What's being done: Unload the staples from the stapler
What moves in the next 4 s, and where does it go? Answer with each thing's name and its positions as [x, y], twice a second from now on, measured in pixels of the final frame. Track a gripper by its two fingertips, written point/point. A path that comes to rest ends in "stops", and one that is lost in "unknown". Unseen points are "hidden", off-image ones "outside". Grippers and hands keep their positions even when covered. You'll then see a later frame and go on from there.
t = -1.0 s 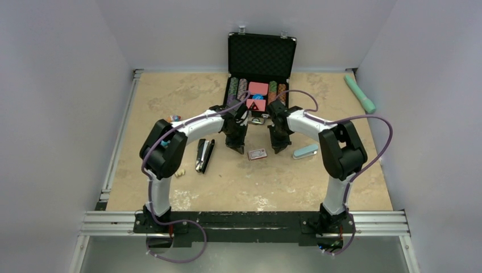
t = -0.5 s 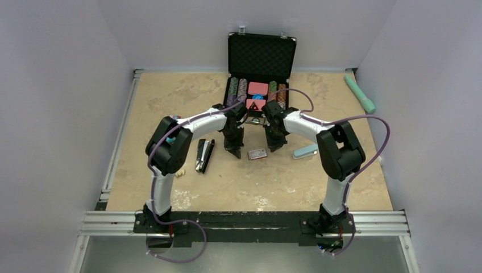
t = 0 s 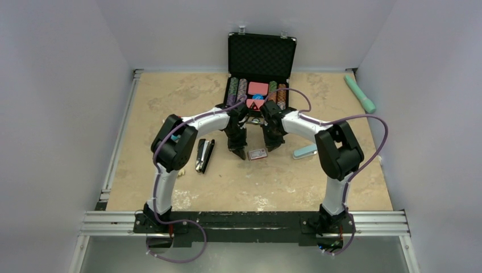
robot's left gripper: [245, 158]/[245, 158] [247, 158]/[247, 158] [247, 158]/[247, 158] [243, 156]/[243, 156] [237, 152]/[237, 152] [217, 124]/[238, 126] [200, 112]/[223, 116] [183, 121]/[207, 123] [181, 117]/[205, 119]
robot's right gripper: [269, 150]/[269, 150] [264, 151]/[264, 151] [263, 152]/[263, 152] [264, 151]/[264, 151] [264, 151]/[267, 150] [261, 120]/[280, 118] [269, 89]/[291, 88] stops

